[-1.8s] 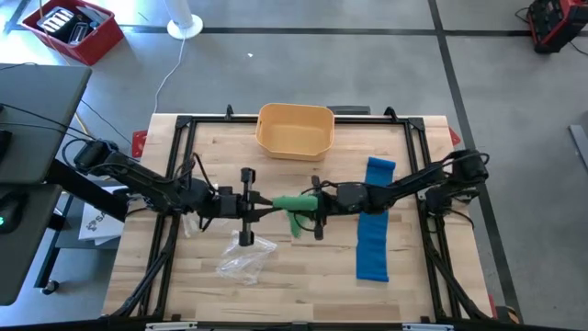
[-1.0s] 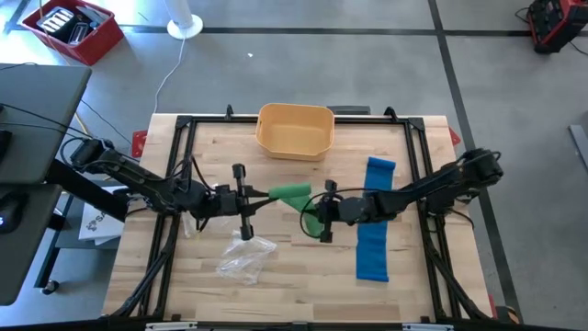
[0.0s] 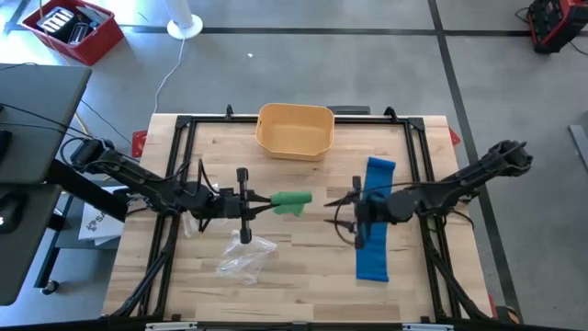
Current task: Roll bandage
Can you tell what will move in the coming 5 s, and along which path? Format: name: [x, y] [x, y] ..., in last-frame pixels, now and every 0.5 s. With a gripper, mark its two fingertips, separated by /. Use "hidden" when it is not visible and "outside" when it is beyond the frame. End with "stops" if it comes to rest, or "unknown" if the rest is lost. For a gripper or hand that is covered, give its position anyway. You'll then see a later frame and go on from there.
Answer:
robot's right gripper: [323, 220]/[323, 207] [328, 230]/[326, 216] [340, 235]/[338, 222] [335, 222]/[334, 210] [332, 209]/[332, 198] [332, 213]/[332, 197] [326, 221]/[325, 203] [306, 222]/[305, 203] [303, 207]/[304, 189] [296, 214]/[296, 196] [296, 198]/[297, 196]

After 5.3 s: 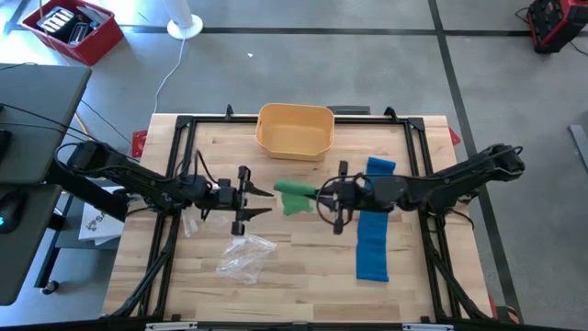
green bandage: [296, 196] [300, 192] [300, 193] [300, 196] [300, 197] [307, 219] [310, 215] stops
robot's left gripper: [274, 197]/[273, 210] [281, 192]/[281, 208] [293, 187]/[298, 201] [289, 179]/[294, 189] [292, 182]/[295, 188] [296, 212]/[296, 212] [300, 218]/[300, 218] [302, 205]/[302, 213] [295, 212]/[293, 224] [292, 207]/[292, 219] [300, 206]/[301, 218]
robot's right gripper: [306, 193]/[306, 193] [313, 194]/[313, 194] [313, 198]/[313, 198] [313, 199]/[313, 199] [313, 200]/[313, 200] [320, 208]/[320, 207] stops

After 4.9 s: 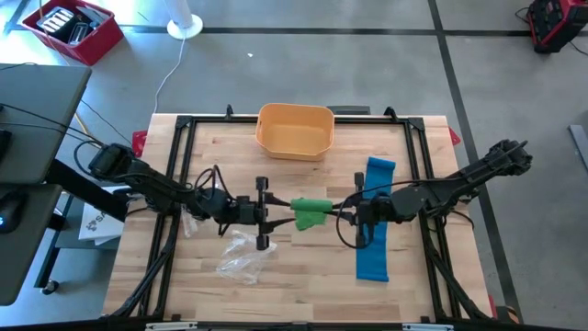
green bandage: [311, 211] [313, 213] [307, 206] [302, 196] [299, 190] [299, 189] [302, 190] [309, 199] [305, 212] stops
robot's left gripper: [296, 206]/[297, 218] [304, 210]/[304, 212] [300, 189]/[300, 189] [299, 191]/[299, 191] [298, 171]/[298, 171] [298, 170]/[298, 170] [294, 171]/[294, 171] [300, 192]/[300, 192] [293, 203]/[293, 207] [287, 203]/[287, 211] [291, 204]/[291, 213]
robot's right gripper: [323, 210]/[323, 209] [324, 211]/[324, 211] [336, 214]/[337, 201] [337, 246]/[332, 232] [315, 226]/[313, 214] [308, 215]/[305, 206] [320, 222]/[320, 221] [332, 203]/[332, 203] [327, 222]/[327, 222] stops

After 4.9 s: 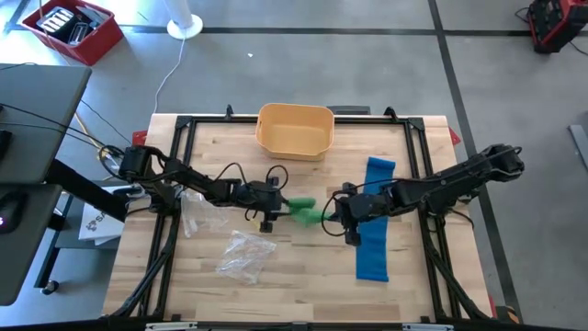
green bandage: [306, 211] [305, 208] [304, 205] [304, 203] [304, 202] [305, 201] [306, 201] [309, 201] [311, 202] stops
robot's left gripper: [291, 204]/[290, 213] [287, 208]/[286, 217] [287, 215]/[285, 224] [286, 220]/[285, 229] [287, 211]/[287, 220] [287, 204]/[287, 212] [289, 206]/[289, 214] [296, 194]/[296, 203] [298, 197]/[297, 206] [296, 204]/[295, 213] [296, 208]/[295, 216]
robot's right gripper: [329, 219]/[329, 219] [328, 216]/[328, 216] [327, 211]/[327, 211] [324, 209]/[324, 209] [322, 206]/[322, 206] [322, 206]/[322, 206] [322, 206]/[322, 206] [319, 205]/[319, 205] [318, 199]/[318, 199] [322, 195]/[322, 195] [330, 182]/[330, 182]

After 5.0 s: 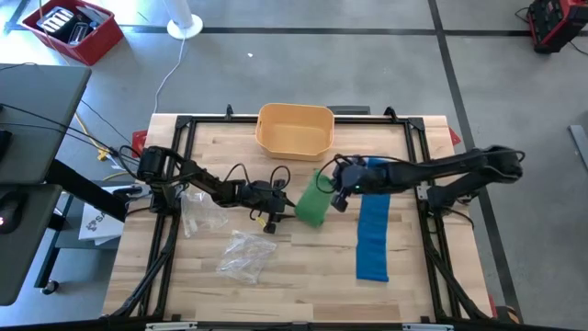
green bandage: [314, 200] [316, 202] [315, 203] [320, 196] [324, 191] [329, 187] [333, 183] stops
robot's right gripper: [330, 182]/[330, 182] [345, 177]/[351, 171] [329, 184]/[333, 177] [333, 183]/[334, 183] [355, 152]/[355, 152] [353, 159]/[356, 156] [349, 167]/[355, 160] [333, 218]/[336, 209] [327, 227]/[329, 218] [326, 233]/[328, 224] [323, 231]/[325, 222]

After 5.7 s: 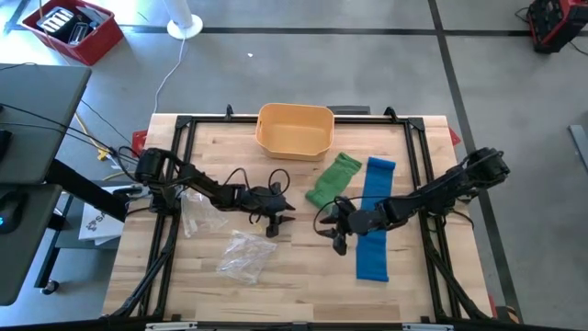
green bandage: [334, 182] [334, 182] [334, 182] [334, 182] [334, 182] [330, 193] [324, 201] [316, 205] [308, 208] [302, 208] [298, 208]
robot's left gripper: [295, 210]/[295, 219] [300, 200]/[301, 208] [299, 198]/[300, 206] [302, 195]/[303, 203] [309, 196]/[309, 204] [308, 212]/[307, 218] [308, 229]/[308, 229] [298, 244]/[298, 244] [305, 201]/[305, 202] [302, 201]/[302, 201] [289, 197]/[289, 198]
robot's right gripper: [317, 232]/[319, 223] [330, 234]/[333, 225] [324, 223]/[328, 215] [326, 221]/[331, 213] [322, 216]/[326, 208] [324, 226]/[326, 221] [329, 238]/[330, 233] [353, 272]/[350, 261] [339, 269]/[337, 260] [308, 241]/[307, 233] [303, 230]/[303, 229]

